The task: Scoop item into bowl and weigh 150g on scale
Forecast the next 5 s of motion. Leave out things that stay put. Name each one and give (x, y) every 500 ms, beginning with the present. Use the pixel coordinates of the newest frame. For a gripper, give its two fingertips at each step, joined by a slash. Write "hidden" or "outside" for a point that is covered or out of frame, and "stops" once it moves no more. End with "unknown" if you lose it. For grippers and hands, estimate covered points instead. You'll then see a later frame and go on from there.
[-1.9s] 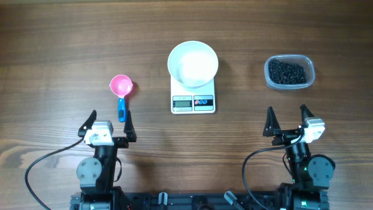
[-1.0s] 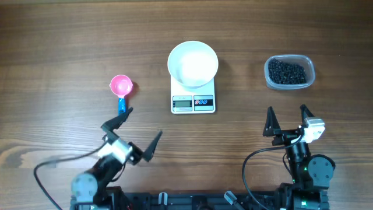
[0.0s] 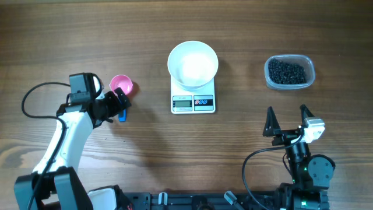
pink scoop with blue handle: (121, 93) (121, 93) (122, 93) (121, 94) (117, 77) (120, 42) (147, 38) (162, 36) (174, 35) (177, 36) (177, 36)
left gripper: (118, 89)/(129, 105) (119, 92)/(131, 102) (121, 90)/(133, 99) (124, 96)/(132, 102) (126, 83)/(130, 86) (138, 51)/(140, 53) (165, 47)/(168, 50) (181, 44)/(184, 47) (195, 42)/(198, 45) (198, 43)/(201, 46) (199, 43)/(201, 46)
right gripper: (270, 107)/(303, 105) (270, 107)/(303, 105) (270, 107)/(303, 105) (270, 107)/(303, 105) (270, 107)/(303, 105) (276, 106)/(307, 102) (264, 96)/(286, 87) (231, 79)/(243, 69) (204, 64)/(207, 55) (201, 58)/(204, 54) (200, 59)/(203, 54)

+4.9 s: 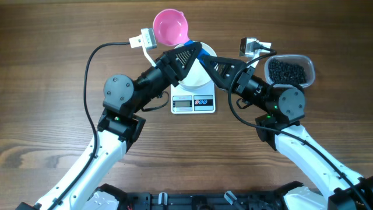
pink scoop with blue handle: (177, 36) (178, 36) (179, 35) (197, 23) (254, 12) (280, 29) (305, 17) (325, 7) (330, 9) stops
left gripper: (199, 43)/(201, 46) (199, 43)/(202, 46) (200, 43)/(203, 46) (204, 47)/(207, 50) (191, 63)/(193, 66) (176, 78)/(178, 82) (173, 90)/(174, 95) (188, 97)/(187, 103) (204, 100)/(202, 105) stops
right gripper: (200, 59)/(203, 54) (200, 59)/(203, 55) (201, 58)/(204, 54) (215, 47)/(219, 43) (263, 33)/(268, 29) (284, 42)/(289, 39) (305, 30)/(310, 27) (320, 20)/(326, 19) (324, 22)/(330, 22) stops

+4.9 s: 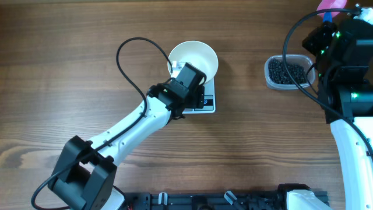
pink scoop with blue handle: (330, 10) (330, 10) (330, 10) (330, 10) (330, 10) (330, 10) (331, 10) (332, 10) (332, 10) (336, 11) (342, 15)
left gripper: (202, 98)/(202, 102) (203, 100)/(202, 103) (203, 101)/(202, 105) (203, 101)/(202, 105) (202, 101)/(202, 105) (202, 101)/(202, 105) (202, 100)/(202, 104) (188, 104)/(187, 109) (175, 110)/(173, 115) stops
right gripper: (324, 23)/(329, 22) (324, 23)/(329, 22) (324, 23)/(329, 22) (324, 23)/(329, 22) (324, 23)/(329, 22) (324, 23)/(329, 22) (325, 23)/(330, 22) (326, 23)/(331, 22) (326, 23)/(331, 22) (329, 23)/(334, 23) (333, 26)/(338, 26)

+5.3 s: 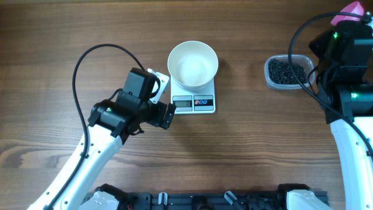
pink scoop with blue handle: (346, 18) hidden hidden hidden (314, 1) (312, 3) (310, 5) (310, 16) (309, 43) (307, 64) (299, 71)
left gripper: (174, 110)/(172, 116) (174, 110)/(172, 116) (174, 110)/(172, 116) (186, 108)/(184, 113) (193, 105)/(191, 110) stops
right gripper: (336, 29)/(341, 29) (347, 16)/(353, 16) (332, 3)/(337, 2) (321, 9)/(326, 8) (313, 14)/(318, 13) (311, 17)/(316, 16) (308, 20)/(314, 19) (309, 29)/(313, 27) (309, 52)/(312, 49) (308, 69)/(309, 65) (301, 75)/(302, 72)

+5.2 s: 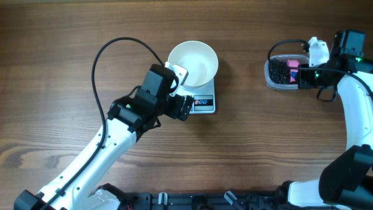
pink scoop with blue handle: (294, 71) (293, 72) (294, 73) (293, 74) (293, 73) (293, 73) (293, 73) (294, 72) (295, 70) (297, 69) (292, 59)
right gripper: (298, 76)/(299, 73) (297, 77)/(298, 74) (297, 80)/(299, 76) (298, 81)/(300, 77) (297, 81)/(300, 77) (297, 80)/(300, 76) (297, 80)/(300, 76) (300, 80)/(303, 76) (304, 79)/(306, 75) (307, 79)/(309, 75) (305, 71)/(307, 67)

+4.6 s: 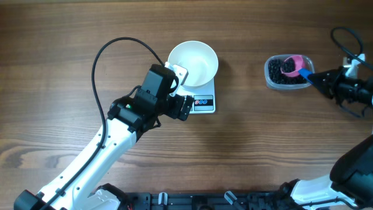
pink scoop with blue handle: (297, 69) (291, 56) (270, 48) (227, 46) (208, 47) (205, 50) (202, 51) (199, 49) (218, 34) (274, 40) (305, 59)
right gripper: (308, 79)/(310, 75) (304, 69)/(306, 65) (285, 62)/(287, 57) (243, 58)/(245, 53) (222, 58)/(224, 54) (217, 61)/(220, 57) (214, 62)/(216, 58) (211, 61)/(213, 57) (228, 49)/(231, 45) (278, 53)/(281, 49) (304, 67)/(306, 64)

